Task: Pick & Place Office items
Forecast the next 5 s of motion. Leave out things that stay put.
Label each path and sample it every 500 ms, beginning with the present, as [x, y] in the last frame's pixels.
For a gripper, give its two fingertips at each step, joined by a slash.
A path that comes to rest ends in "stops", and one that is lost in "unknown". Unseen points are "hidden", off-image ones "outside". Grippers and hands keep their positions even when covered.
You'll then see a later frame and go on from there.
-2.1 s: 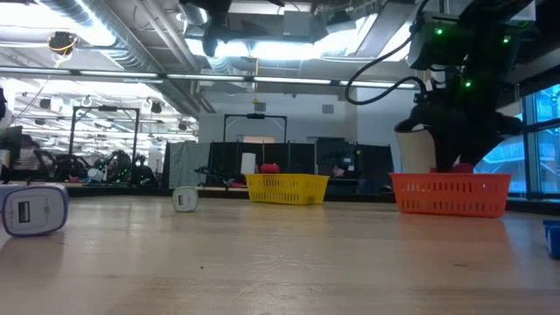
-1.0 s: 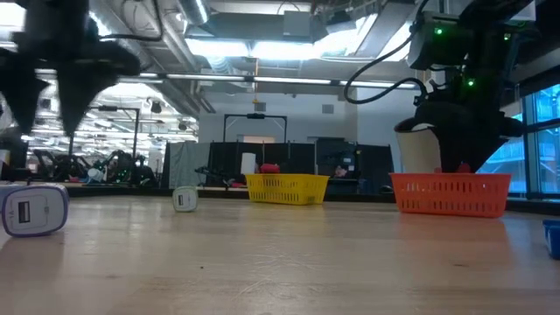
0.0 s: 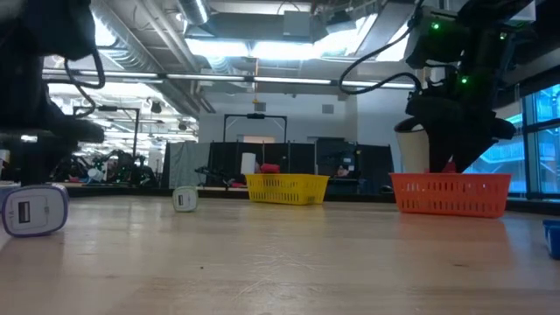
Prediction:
light grey rectangular charger: [9, 197] [4, 194] [136, 130] hidden hidden hidden hidden hidden hidden hidden hidden
robot's left gripper: outside/[23, 207] outside/[13, 210] [120, 156]/[150, 142] [270, 29]/[282, 2] outside outside outside outside outside outside outside
robot's right gripper: [433, 174]/[451, 176] [431, 174]/[450, 176] [420, 169]/[439, 174] [416, 168]/[436, 173] [419, 168]/[438, 174] [381, 137]/[398, 151] [337, 31]/[346, 47] outside outside outside outside

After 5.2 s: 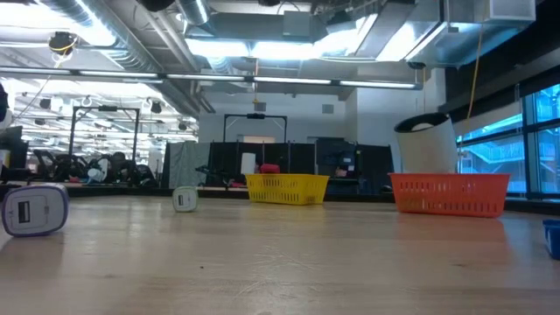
robot's left gripper: outside outside outside outside outside outside outside outside outside outside [300, 5]/outside

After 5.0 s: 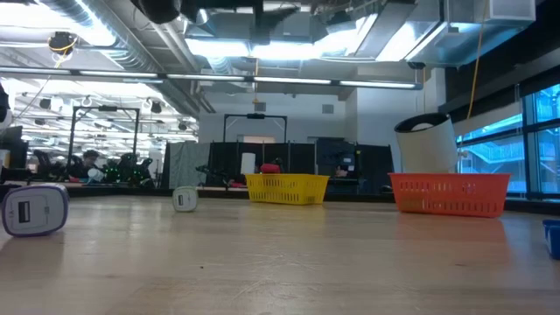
light grey rectangular charger: hidden [406, 81] [460, 152] [462, 160] [463, 168] [465, 174] stops
robot's left gripper: [300, 5]/outside [301, 36]/[306, 3] [309, 27]/outside outside [273, 69]/[286, 8] [8, 136]/[47, 111] outside outside outside [162, 125]/[182, 112] [266, 42]/[280, 24]
robot's right gripper: outside [400, 73]/[404, 77] [453, 150]/[459, 149] [454, 166]/[465, 164] [430, 153]/[451, 156] [421, 145]/[436, 145] [415, 143]/[422, 140] [395, 135]/[407, 135] [374, 119]/[389, 125] [368, 113]/[390, 128] [324, 18]/[334, 58]

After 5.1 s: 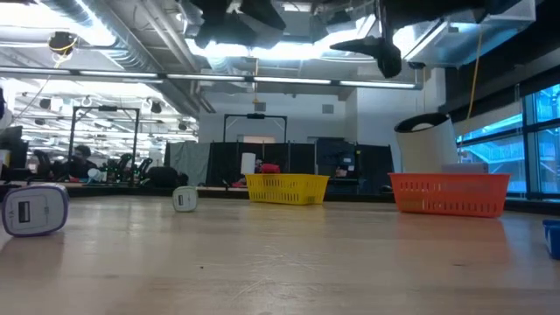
white power adapter: [262, 29] [292, 28] [316, 9] [319, 2] [319, 1] [329, 14] [391, 92] [425, 146] [429, 165] [432, 173] [434, 179]
robot's left gripper: [268, 44]/[282, 28] [304, 51]/[317, 27] [320, 17]/outside [323, 5]/outside [323, 4]/outside [319, 22]/outside [304, 62]/[319, 23] [304, 61]/[320, 21] [304, 62]/[320, 21] [294, 74]/[306, 29] [191, 142]/[219, 133]
robot's right gripper: [323, 6]/[330, 48] outside/[317, 40] outside/[311, 20] outside/[305, 0] outside outside/[309, 4] [382, 96]/[386, 111] [406, 148]/[419, 151] [409, 170]/[423, 169] [413, 159]/[427, 157] [387, 135]/[402, 138]

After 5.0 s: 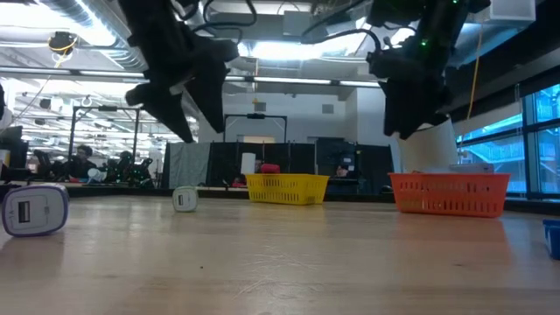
white USB charger with yellow trim: [185, 199] [185, 199] [181, 199] [224, 169] [261, 137] [272, 96] [282, 62] [289, 55] [295, 53] [303, 67] [312, 85]
robot's left gripper: [191, 142]/[219, 133] [179, 165]/[217, 159] [158, 208]/[196, 209] [179, 207]/[196, 207] [270, 137]/[284, 127] [289, 73]/[300, 66] [283, 70]/[294, 66] [291, 59]/[302, 54] [298, 58]/[309, 52] [298, 52]/[312, 46] [290, 61]/[313, 47]
robot's right gripper: [387, 135]/[402, 138] [385, 135]/[400, 138] [380, 133]/[394, 136] [373, 129]/[387, 134] [370, 124]/[383, 134] [331, 89]/[345, 111] [300, 47]/[312, 77] [291, 35]/[306, 70] [292, 38]/[305, 66] [295, 45]/[302, 59] [302, 64]/[309, 77]

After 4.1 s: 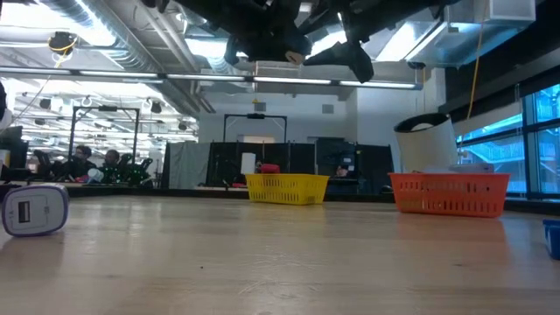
white USB charger with yellow trim: [296, 53] [305, 70] [314, 88] [349, 117] [385, 147] [413, 170] [412, 172] stops
white USB charger with purple trim: [35, 210] [35, 210] [35, 210] [35, 210] [35, 210] [35, 210] [35, 210] [35, 209] [32, 209] [25, 209] [122, 181]
robot's left gripper: [298, 58]/[309, 52] [297, 53]/[312, 45] [287, 67]/[311, 53] [279, 84]/[304, 69] [279, 84]/[304, 69] [281, 94]/[306, 74] [167, 153]/[195, 128] [22, 159]/[104, 138] outside/[90, 197] [0, 228]/[92, 214] [78, 216]/[113, 206]
robot's right gripper: [293, 40]/[304, 65] [295, 45]/[302, 60] [308, 77]/[316, 89] [379, 139]/[387, 140] [408, 161]/[415, 160] [405, 162]/[418, 160] [383, 132]/[394, 135] [366, 118]/[376, 123] [366, 117]/[374, 123] [366, 117]/[374, 122] [359, 114]/[367, 120]

